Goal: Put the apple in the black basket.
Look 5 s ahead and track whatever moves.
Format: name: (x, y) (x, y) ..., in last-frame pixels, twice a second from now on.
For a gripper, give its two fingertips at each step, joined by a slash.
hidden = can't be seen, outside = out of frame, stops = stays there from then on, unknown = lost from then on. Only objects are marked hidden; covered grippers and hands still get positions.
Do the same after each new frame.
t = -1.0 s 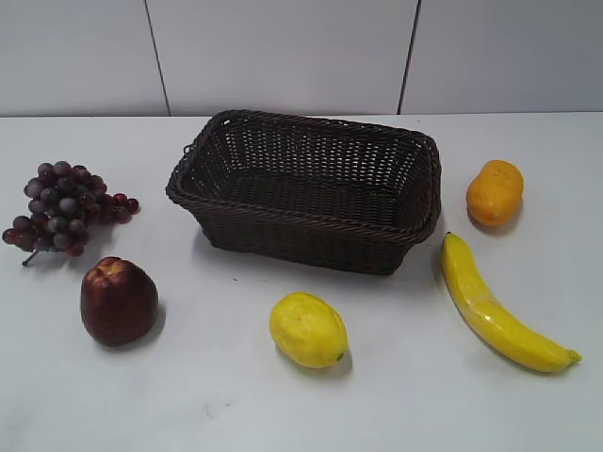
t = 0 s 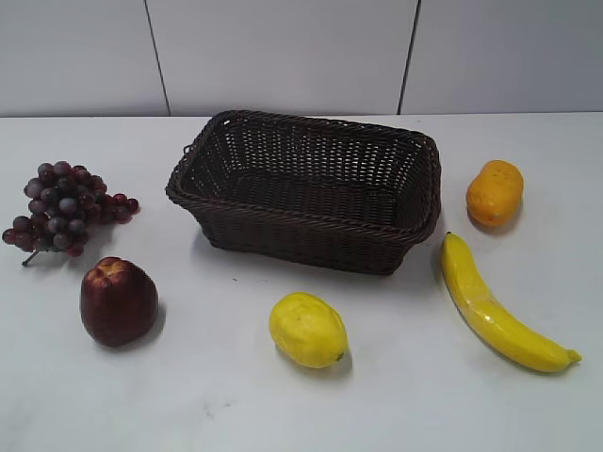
dark red apple: (119, 301) (119, 301) (119, 301) (117, 293) (114, 279) (167, 110) (270, 131) (294, 166) (299, 187) stops
robot's left gripper: outside outside (58, 248)/(113, 265) (98, 275)/(146, 290) (96, 274)/(140, 288) (134, 62)/(181, 65) (257, 101)/(298, 108) (288, 168)/(324, 177) (292, 130)/(337, 140) (244, 38)/(291, 50) outside/(164, 10)

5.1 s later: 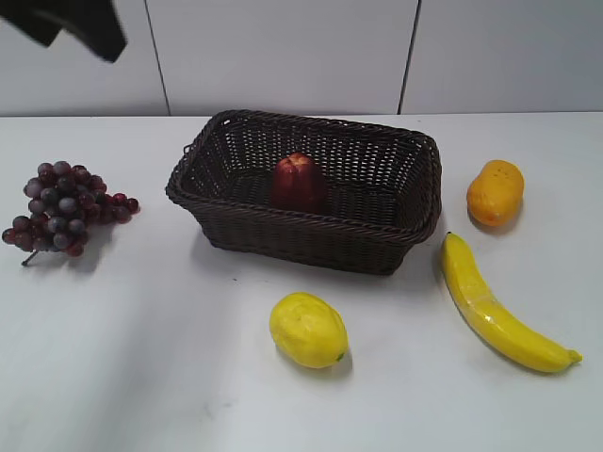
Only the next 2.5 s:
robot's left gripper: (75, 17)/(127, 30) outside outside stops

